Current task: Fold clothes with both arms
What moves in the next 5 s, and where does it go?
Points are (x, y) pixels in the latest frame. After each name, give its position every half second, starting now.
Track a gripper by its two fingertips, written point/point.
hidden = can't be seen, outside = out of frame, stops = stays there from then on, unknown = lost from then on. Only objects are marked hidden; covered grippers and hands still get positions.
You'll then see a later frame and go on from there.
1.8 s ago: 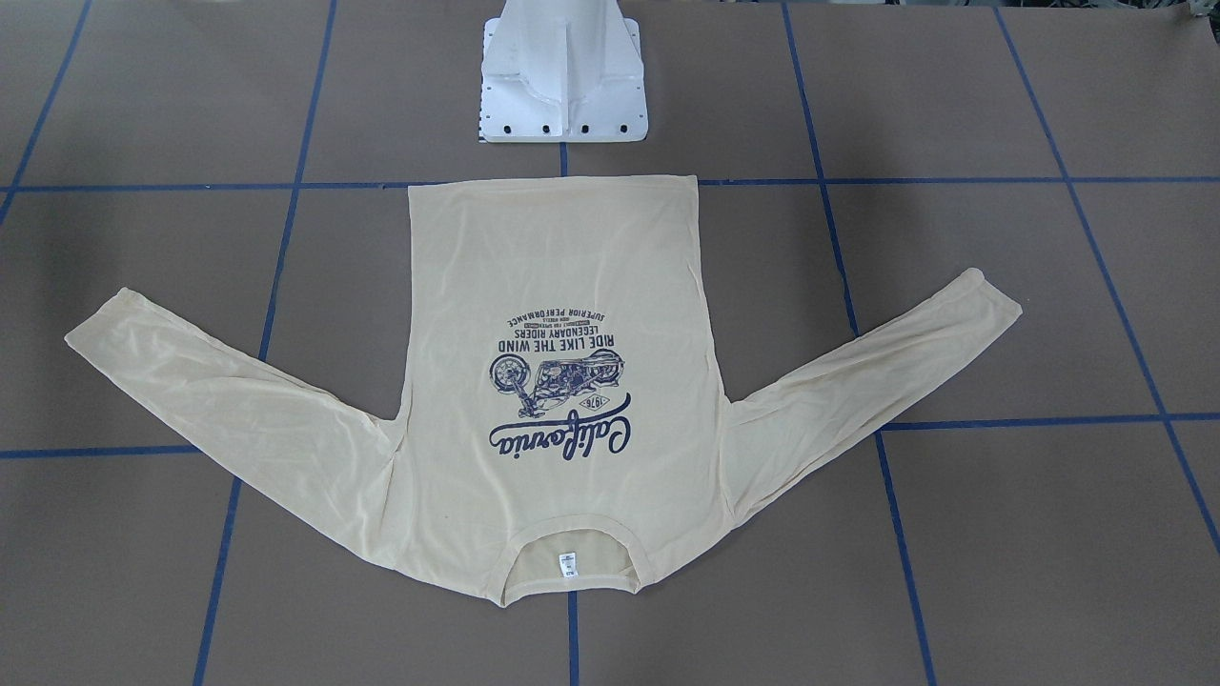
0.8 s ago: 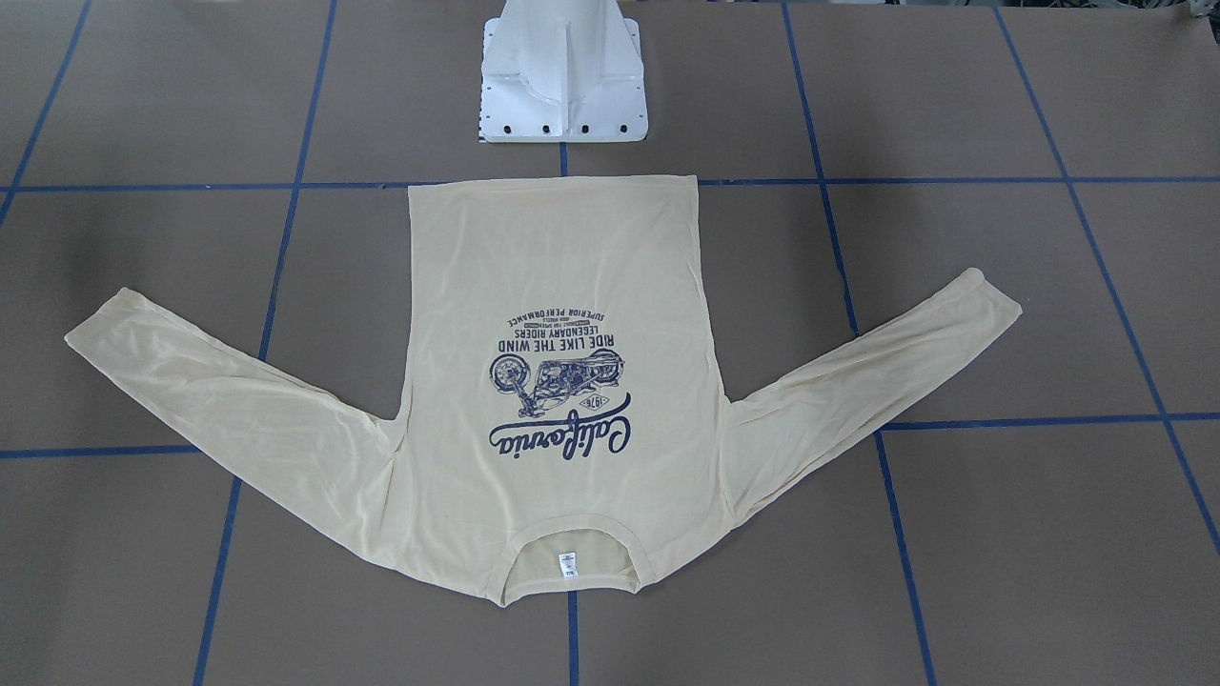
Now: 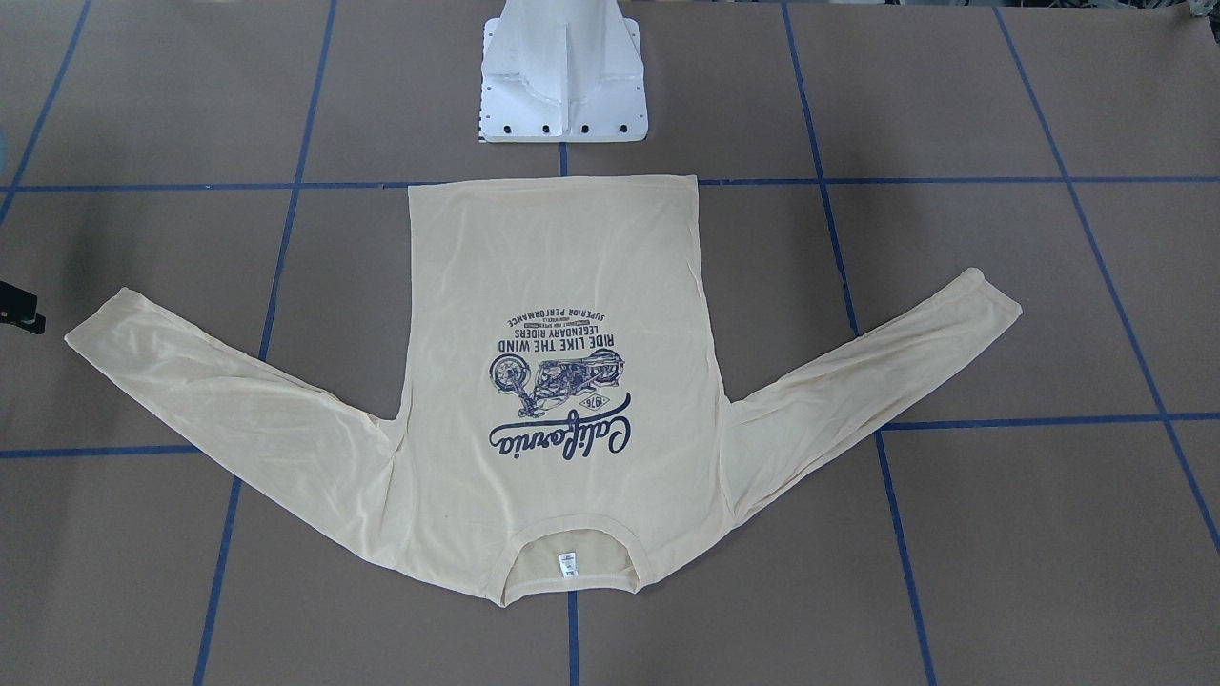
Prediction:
robot's right gripper: (40, 326)/outside (59, 335)/outside (91, 330)/(27, 332) (97, 326)/(37, 327) (93, 329)/(42, 329) (91, 332)/(48, 332) (90, 333)/(52, 333) (89, 334)/(53, 334) (89, 334)/(53, 334) (87, 335)/(54, 335) (74, 335)/(72, 335)

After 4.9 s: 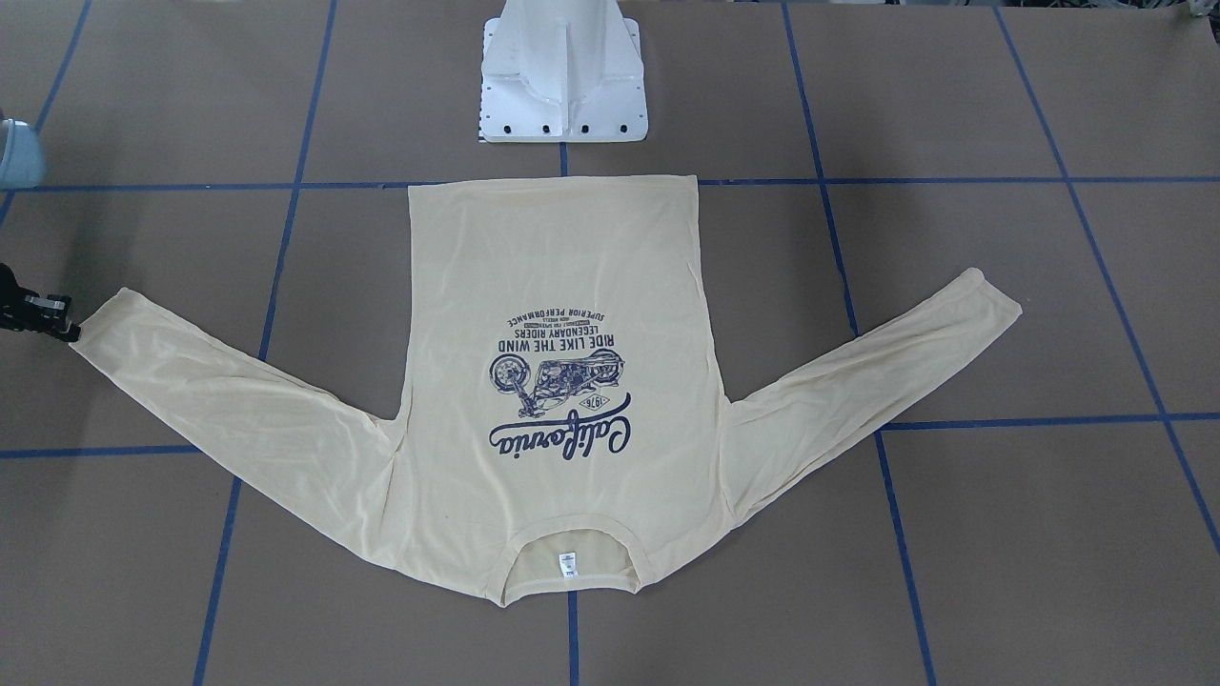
cream long-sleeve printed shirt: (541, 389) (542, 389) (548, 389) (562, 391) (577, 393) (588, 394) (593, 393) stops
robot's left gripper: outside/(1218, 235) outside/(1218, 235) outside/(1218, 231) outside/(1218, 229) outside/(1218, 231) outside/(1218, 231) outside/(1218, 231) (1217, 263)/(1149, 242) (1137, 305)/(1079, 287) (1078, 330)/(1027, 315) (1036, 322)/(990, 312)
robot's right gripper: (76, 335)/(69, 335) (75, 333)/(75, 333) (105, 333)/(105, 333) (267, 371)/(266, 371) (472, 415)/(472, 415) (645, 429)/(645, 429) (741, 419)/(740, 419) (824, 417)/(768, 407) (777, 404)/(697, 383) (531, 385)/(463, 367) (375, 371)/(307, 357)

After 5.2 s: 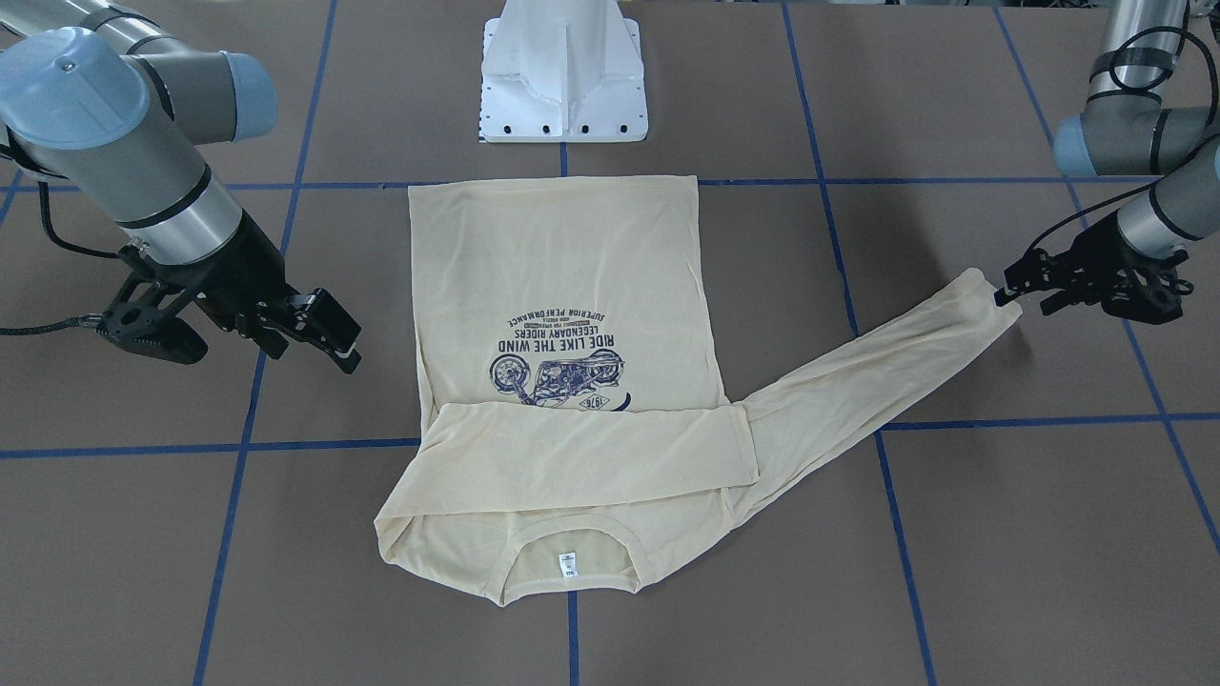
cream long-sleeve printed shirt: (600, 391) (600, 391) (600, 391) (600, 391) (599, 391) (596, 391) (590, 391) (582, 391) (574, 391) stops
robot's left gripper: (1029, 321)/(985, 312) (1022, 322)/(986, 315) (1016, 321)/(984, 315) (1010, 320)/(983, 315) (997, 318)/(991, 317) (961, 302)/(961, 302) (825, 299)/(825, 299) (626, 308)/(625, 308) (497, 350)/(496, 350) (446, 385)/(445, 386) (424, 383)/(424, 383)
robot's right gripper: (356, 371)/(289, 358) (348, 374)/(280, 360) (347, 375)/(280, 361) (347, 377)/(279, 362) (346, 377)/(279, 362) (341, 376)/(274, 361) (292, 386)/(227, 370) (192, 394)/(120, 381) (133, 394)/(56, 382) (125, 393)/(48, 381) (124, 392)/(46, 379)

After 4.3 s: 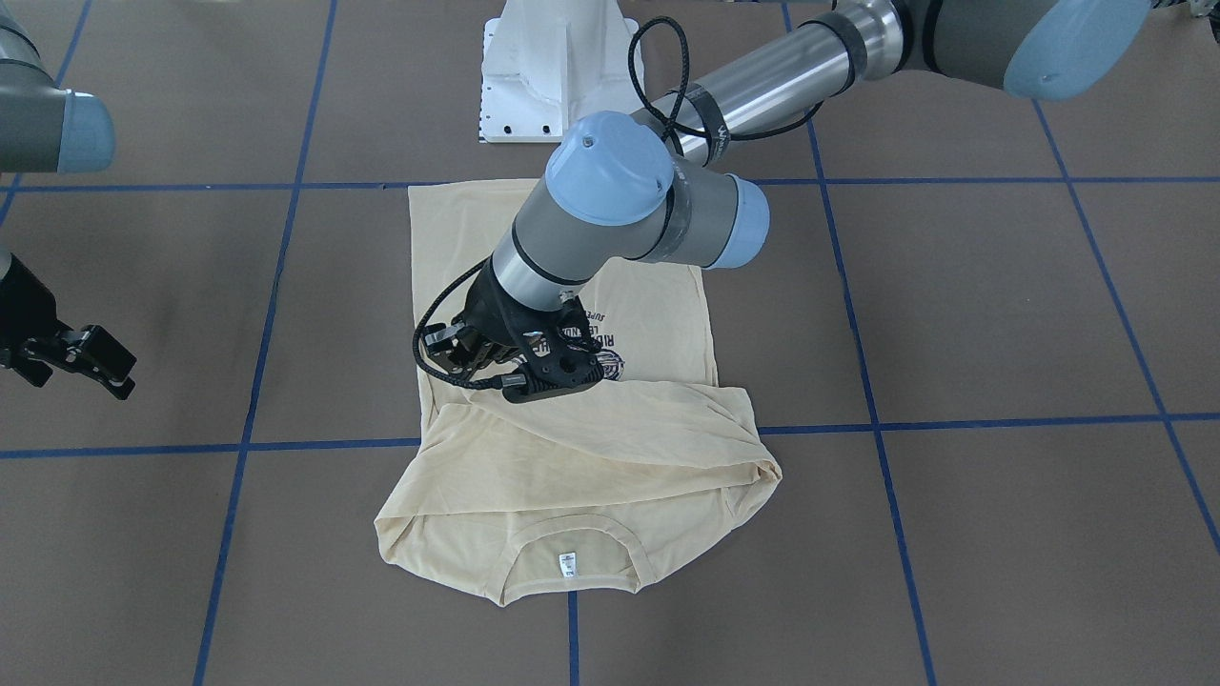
robot's left gripper: (456, 384)/(455, 384) (430, 380)/(430, 380) (415, 391)/(409, 392) (421, 392)/(388, 394) (463, 366)/(431, 366) (595, 330)/(568, 325) (704, 323)/(678, 316) (722, 324)/(695, 317) stops
robot's right gripper: (127, 394)/(49, 381) (124, 392)/(46, 379) (123, 392)/(46, 379) (125, 390)/(48, 377) (217, 345)/(149, 330) (377, 252)/(322, 236) (433, 203)/(386, 184) (439, 197)/(399, 178) (437, 200)/(400, 181) (432, 203)/(399, 185) (425, 203)/(405, 192)

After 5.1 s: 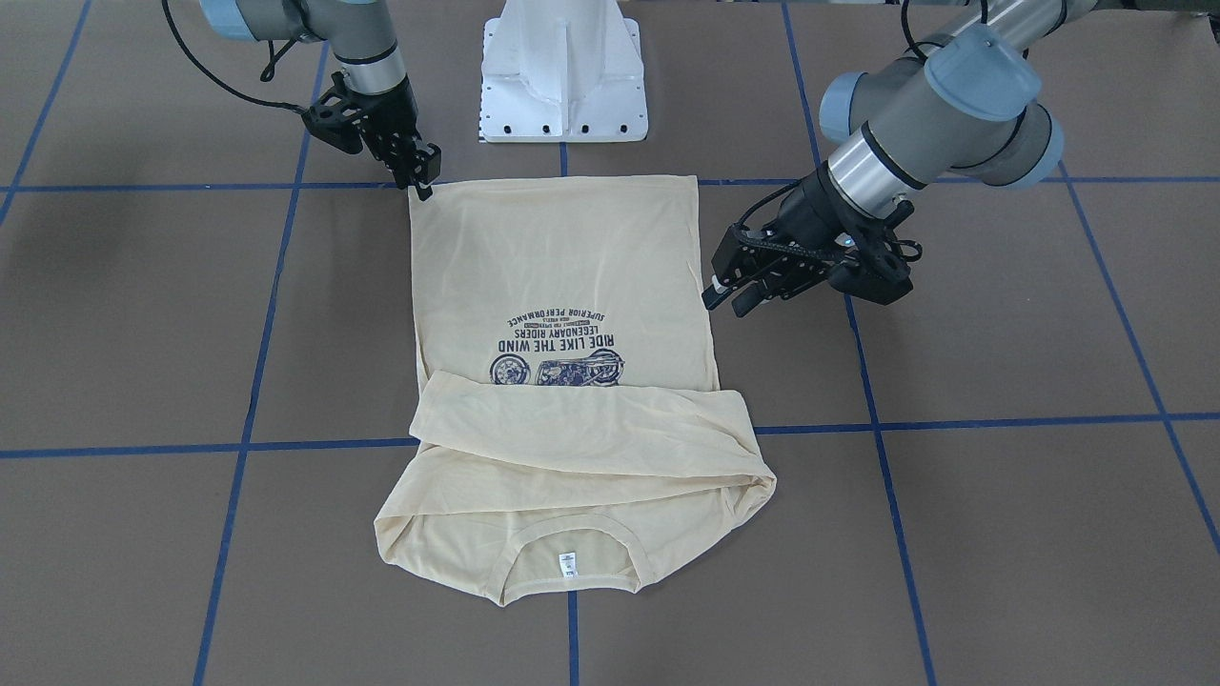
cream long-sleeve printed shirt: (566, 391) (566, 391) (566, 391) (566, 391) (566, 391) (566, 391) (566, 391) (566, 391) (566, 391) (565, 378) (564, 356)
robot's left gripper: (728, 322)/(701, 315) (728, 322)/(700, 315) (730, 323)/(700, 317) (707, 279)/(677, 281) (709, 217)/(682, 222) (703, 197)/(679, 203) (701, 192)/(678, 197) (697, 189)/(677, 193) (687, 189)/(685, 190) (679, 162)/(679, 162) (674, 127)/(674, 127)
robot's right gripper: (424, 202)/(405, 192) (416, 197)/(415, 196) (417, 193)/(417, 193) (418, 189)/(418, 189) (419, 188)/(419, 188) (419, 188)/(419, 188) (419, 188)/(419, 188) (419, 188)/(419, 188) (421, 187)/(421, 187) (422, 174)/(422, 174) (406, 124)/(406, 124)

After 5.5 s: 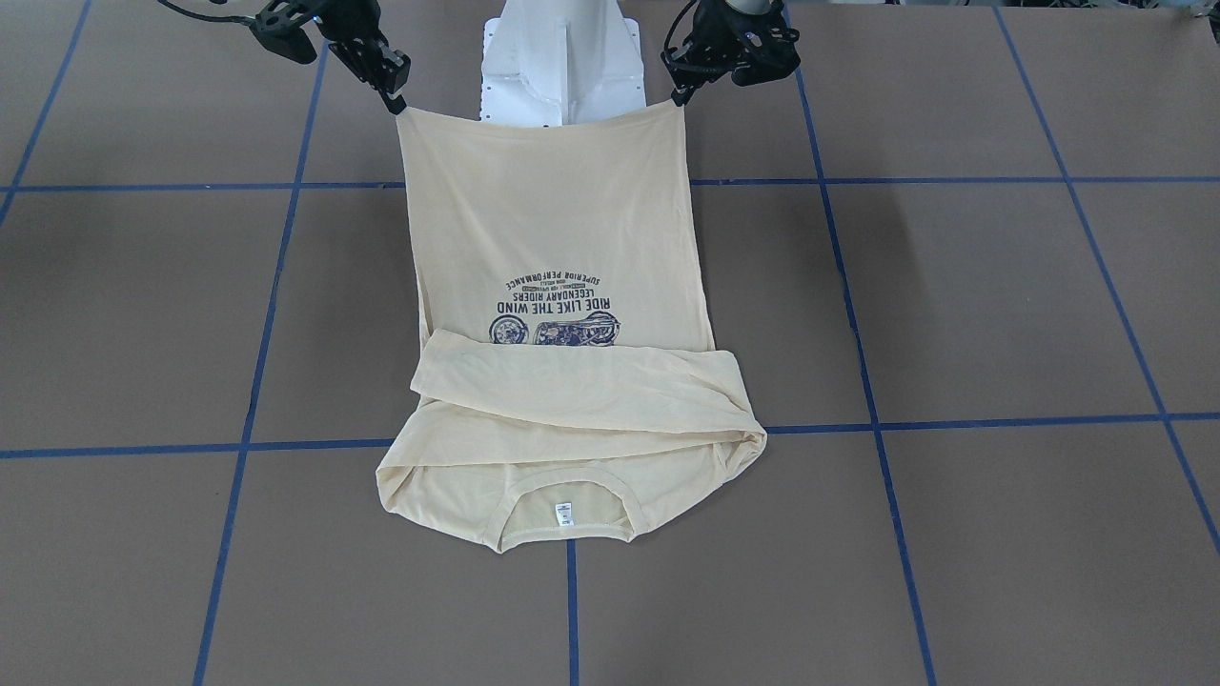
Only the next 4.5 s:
cream long-sleeve printed shirt: (562, 335) (564, 368) (566, 400) (567, 413) (567, 420) stops
robot's left gripper: (674, 114)/(673, 114) (690, 170)/(689, 170) (710, 270)/(709, 270) (731, 377)/(730, 377) (737, 461)/(737, 461) (741, 482)/(740, 483) (743, 488)/(742, 488) (745, 488)/(741, 490) (761, 491)/(741, 499) (791, 463)/(764, 474)
robot's right gripper: (400, 117)/(400, 117) (394, 189)/(394, 189) (370, 300)/(370, 300) (377, 406)/(377, 406) (386, 498)/(386, 498) (372, 515)/(372, 515) (371, 522)/(371, 522) (378, 525)/(375, 524) (406, 538)/(363, 518) (386, 477)/(331, 444)

